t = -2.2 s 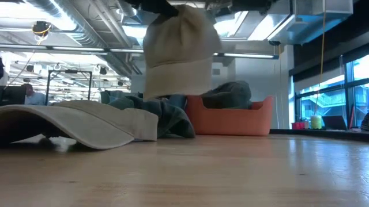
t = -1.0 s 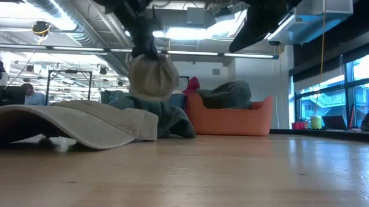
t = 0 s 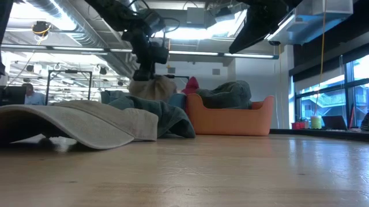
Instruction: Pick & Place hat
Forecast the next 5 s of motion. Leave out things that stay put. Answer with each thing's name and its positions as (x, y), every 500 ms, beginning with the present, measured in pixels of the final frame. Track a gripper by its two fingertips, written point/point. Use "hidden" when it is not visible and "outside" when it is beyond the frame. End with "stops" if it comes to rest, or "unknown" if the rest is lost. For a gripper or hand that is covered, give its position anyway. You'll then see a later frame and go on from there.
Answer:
dark green baseball cap: (151, 117) (151, 117) (151, 117) (151, 117) (151, 117) (151, 117) (151, 117) (151, 118) (150, 117) (150, 116) (153, 109)
robot's left gripper: (154, 74)/(152, 77) (149, 70)/(146, 77) (152, 71)/(149, 78) (157, 74)/(155, 81) (173, 68)/(171, 70) (155, 87)/(150, 85) (153, 98)/(149, 97) (148, 106)/(143, 106) (148, 105)/(143, 108) (145, 106)/(143, 107) (148, 99)/(148, 99)
robot's right gripper: (231, 50)/(230, 52) (231, 50)/(231, 52) (231, 50)/(231, 53) (231, 51)/(231, 53) (234, 57)/(234, 59) (234, 59)/(234, 60) (233, 58)/(233, 60) (232, 57)/(232, 58) (232, 57)/(232, 59) (232, 57)/(232, 59) (229, 54)/(230, 57)

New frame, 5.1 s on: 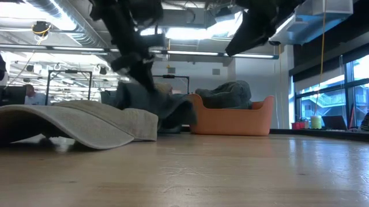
dark green baseball cap: (154, 107) (171, 55) (197, 24) (194, 27) (193, 28) (194, 28) (194, 28) (194, 31) (213, 47) (251, 67) (294, 83)
robot's left gripper: (153, 91)/(153, 91) (163, 39)/(163, 39) (183, 11)/(183, 11) (182, 13)/(182, 13) (182, 13)/(182, 13) (182, 13)/(182, 13) (182, 13)/(182, 13) (182, 12)/(182, 12) (173, 16)/(177, 16) (165, 32)/(169, 33) (171, 37)/(174, 36)
robot's right gripper: (227, 51)/(228, 54) (211, 37)/(213, 44) (218, 31)/(220, 39) (218, 13)/(219, 23) (194, 5)/(198, 22) (190, 16)/(197, 29) (194, 21)/(196, 25) (195, 22)/(196, 23) (207, 9)/(208, 10) (241, 24)/(241, 26) (302, 32)/(302, 34)

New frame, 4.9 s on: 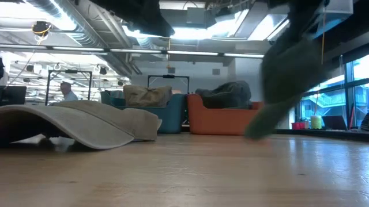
dark green baseball cap: (285, 83) (330, 81) (319, 82) (292, 70) (265, 58) (243, 55) (230, 67) (225, 81) (225, 86) (226, 89) (226, 91)
robot's left gripper: (171, 35)/(174, 35) (172, 41)/(175, 40) (170, 45)/(174, 44) (169, 47)/(172, 47) (169, 47)/(172, 47) (169, 48)/(172, 48) (165, 54)/(168, 54) (164, 56)/(166, 56) (161, 60)/(164, 60) stops
robot's right gripper: (292, 39)/(292, 41) (324, 23)/(323, 25) (339, 25)/(337, 27) (303, 42)/(302, 43) (274, 19)/(273, 19) (246, 18)/(245, 16) (236, 40)/(236, 38) (228, 59)/(228, 58) (229, 73)/(228, 72) (229, 80)/(229, 79) (226, 84)/(226, 84)

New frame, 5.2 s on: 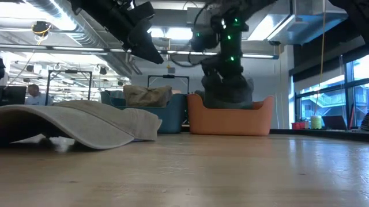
robot's left gripper: (159, 62)/(162, 62) (159, 62)/(162, 62) (159, 62)/(162, 62) (159, 62)/(162, 62) (158, 64)/(160, 64) (151, 71)/(153, 72) (124, 91)/(127, 90) (96, 93)/(102, 93) (76, 114)/(84, 115) (73, 127)/(81, 127) (71, 133)/(79, 133)
robot's right gripper: (231, 95)/(231, 94) (226, 110)/(226, 109) (226, 102)/(226, 100) (226, 102)/(225, 96) (220, 78)/(220, 73) (238, 41)/(241, 43) (244, 54)/(245, 57) (241, 56)/(242, 58) stops

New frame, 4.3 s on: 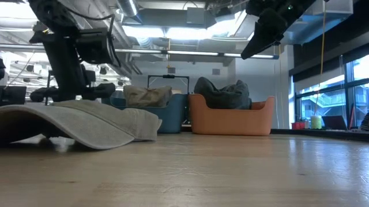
beige baseball cap: (107, 120) hidden hidden hidden (127, 116) (133, 97) (144, 66) (145, 70) (145, 79) (147, 83) (147, 86)
robot's left gripper: (82, 122)/(89, 121) (72, 132)/(80, 132) (71, 133)/(79, 133) (75, 132)/(77, 132) (104, 108)/(105, 108) (140, 64)/(140, 64) (154, 26)/(155, 26) (149, 32)/(149, 33) (153, 56)/(153, 56) (157, 57)/(157, 57) (157, 59)/(157, 59)

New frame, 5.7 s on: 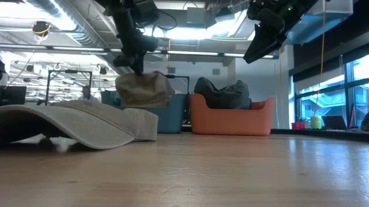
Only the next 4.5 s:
beige baseball cap: (76, 124) (76, 124) (76, 124) (76, 124) (76, 124) (77, 124) (80, 124) (99, 110) (122, 92) (146, 74)
robot's left gripper: (142, 73)/(140, 75) (150, 62)/(148, 67) (146, 52)/(144, 55) (125, 82)/(118, 78) (112, 118)/(106, 117) (114, 135)/(108, 136) (117, 139)/(112, 141) (117, 139)/(116, 139) (130, 94)/(130, 94) (148, 37)/(148, 37)
robot's right gripper: (244, 59)/(247, 62) (244, 59)/(247, 62) (245, 60)/(247, 63) (245, 60)/(247, 63) (239, 59)/(242, 62) (235, 66)/(238, 68) (235, 66)/(238, 68) (237, 67)/(239, 69) (240, 70)/(242, 72) (244, 73)/(245, 74)

